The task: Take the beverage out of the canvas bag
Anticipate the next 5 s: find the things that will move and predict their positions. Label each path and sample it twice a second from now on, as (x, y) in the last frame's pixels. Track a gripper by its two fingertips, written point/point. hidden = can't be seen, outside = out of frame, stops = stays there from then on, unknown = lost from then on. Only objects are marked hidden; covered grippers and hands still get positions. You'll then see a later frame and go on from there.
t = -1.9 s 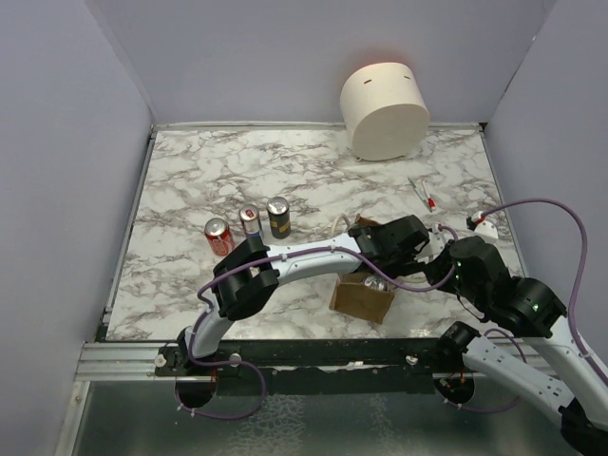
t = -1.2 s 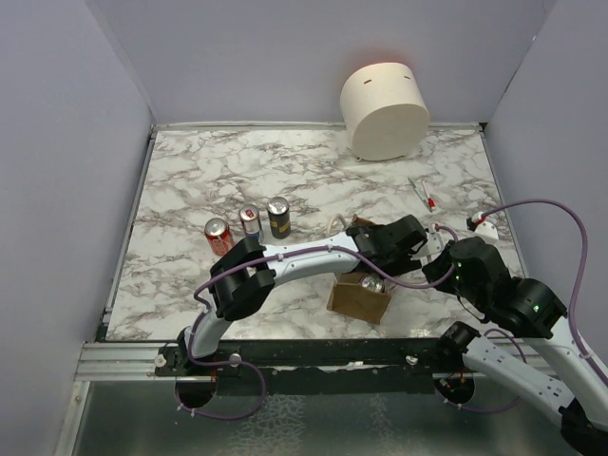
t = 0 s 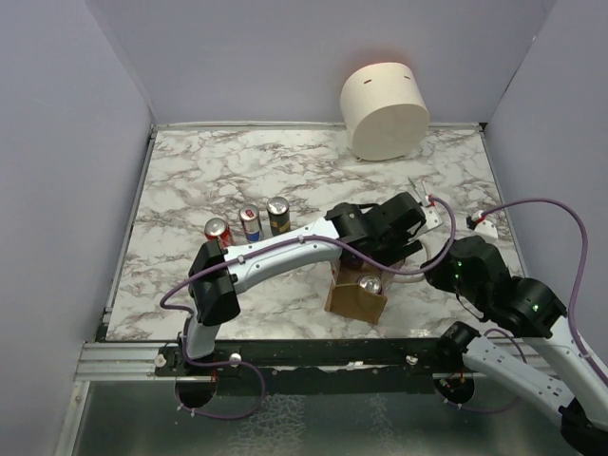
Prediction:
red soda can: hidden (382, 215) (344, 191) (270, 184) (192, 202) (181, 232) (185, 252) stops
robot's left gripper: (376, 231)/(388, 255) (375, 200)/(396, 221) (325, 170)/(352, 178) (256, 152)/(283, 153) (171, 194)/(196, 187) (160, 240)/(182, 229) (169, 250)/(189, 237) (167, 251)/(190, 233) (181, 205)/(207, 186) (335, 191)/(369, 197) (375, 242)/(396, 257)

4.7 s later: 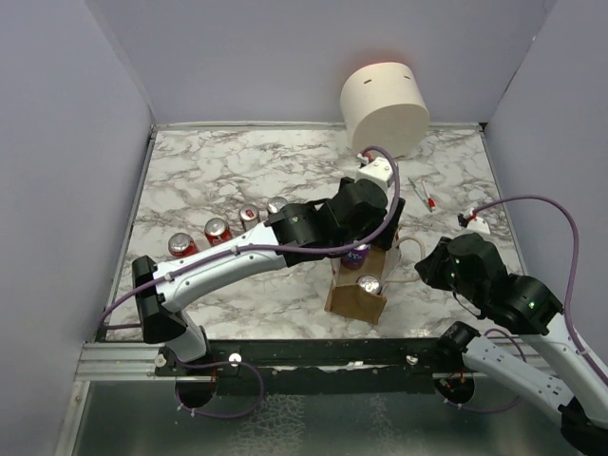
robot's left gripper: (364, 213)/(394, 227) (370, 252)/(389, 267) (348, 243)/(369, 258) (343, 242)/(366, 258) (341, 242)/(366, 260) (344, 244)/(366, 259) (348, 246)/(368, 260) (357, 236)/(379, 249) (368, 206)/(392, 221) (330, 154)/(361, 165) (277, 161)/(307, 164)

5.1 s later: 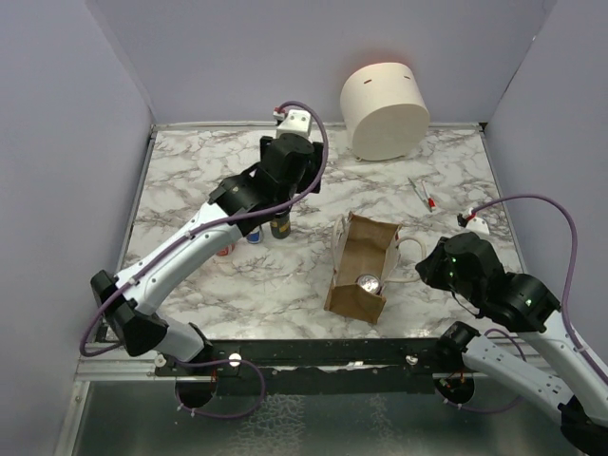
purple soda can: hidden (323, 200) (319, 207) (314, 213) stops
robot's left gripper: (285, 166)/(314, 170) (311, 192)/(335, 201) (309, 202)/(331, 210) (303, 209)/(325, 217) (302, 210)/(324, 217) (304, 195)/(332, 202) (350, 196)/(372, 206) (367, 243)/(384, 257) (360, 256)/(383, 273) (359, 266)/(383, 285) (357, 277)/(381, 299)

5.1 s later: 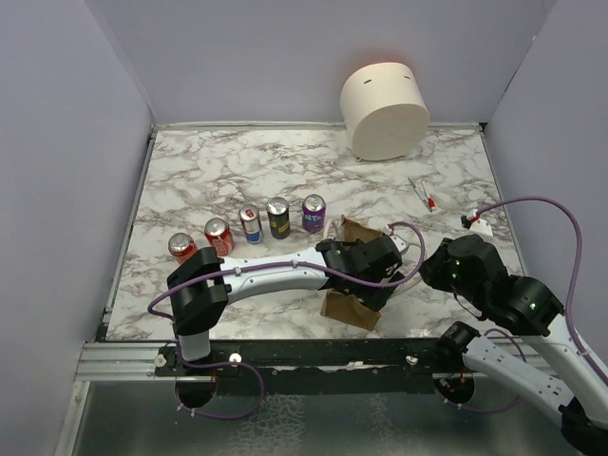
purple soda can: hidden hidden hidden (362, 285) hidden hidden hidden (281, 248) (282, 253) stops
robot's left gripper: (354, 280)/(379, 302) (356, 283)/(377, 302) (352, 282)/(369, 300) (365, 262)/(384, 281) (375, 216)/(397, 235) (326, 166)/(354, 176) (288, 194)/(316, 198) (273, 233)/(298, 236) (273, 242)/(297, 243) (275, 243)/(298, 243) (272, 238)/(304, 239)
robot's right gripper: (420, 266)/(422, 266) (420, 266)/(422, 266) (419, 266)/(421, 266) (419, 266)/(421, 266) (419, 266)/(421, 266) (419, 266)/(421, 266) (419, 266)/(421, 266) (419, 266)/(421, 266) (419, 266)/(421, 266) (417, 263)/(419, 264) (423, 236)/(425, 236)

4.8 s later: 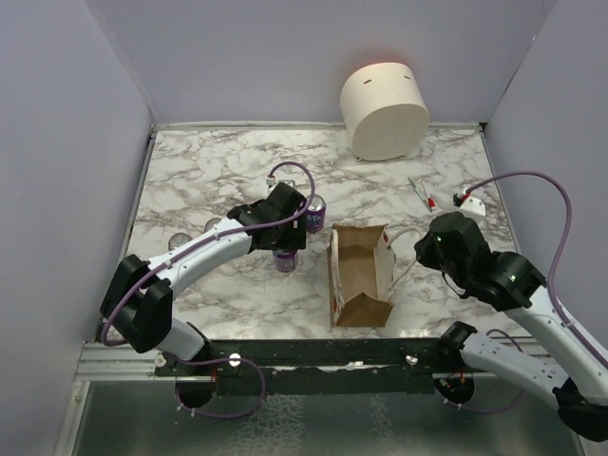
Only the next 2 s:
brown canvas bag: (362, 276) (382, 267) (389, 265) stops
robot's left gripper: (273, 242)/(301, 243) (273, 227)/(307, 228) (273, 178)/(311, 181) (229, 145)/(273, 144) (204, 143)/(251, 141)
robot's right gripper: (418, 244)/(421, 245) (442, 242)/(445, 243) (442, 233)/(477, 247) (497, 183)/(534, 187) (466, 182)/(506, 186)

